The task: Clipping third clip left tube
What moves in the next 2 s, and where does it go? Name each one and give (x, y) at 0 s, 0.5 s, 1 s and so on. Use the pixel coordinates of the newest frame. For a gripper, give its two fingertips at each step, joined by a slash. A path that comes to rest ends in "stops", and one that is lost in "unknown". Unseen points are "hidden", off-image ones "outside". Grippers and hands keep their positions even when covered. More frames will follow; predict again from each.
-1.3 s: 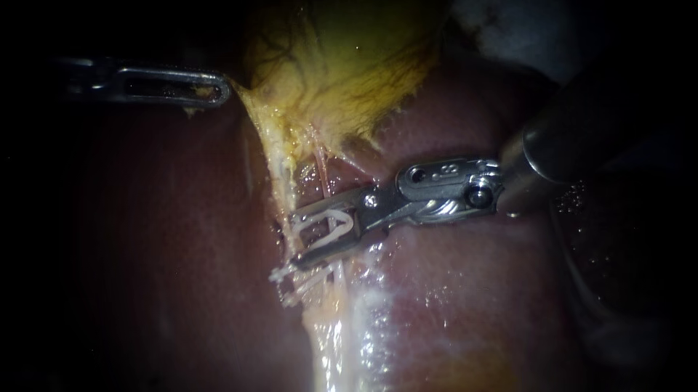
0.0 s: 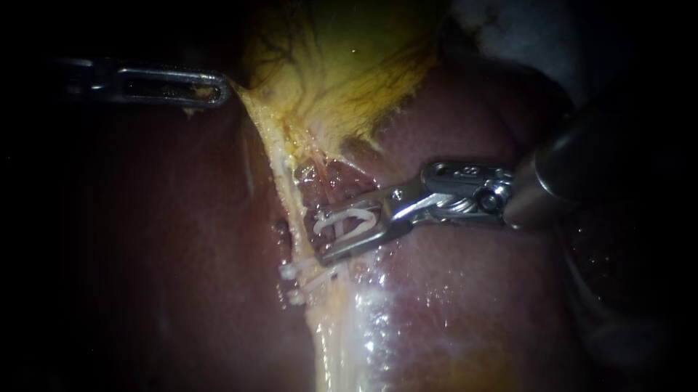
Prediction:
white surgical clip: (345, 225) (317, 234) (294, 225) (287, 210) (285, 211)
right gripper: (316, 215)/(321, 260) (284, 225)/(291, 265) (258, 216)/(268, 255) (248, 202)/(257, 233) (244, 210)/(246, 224)

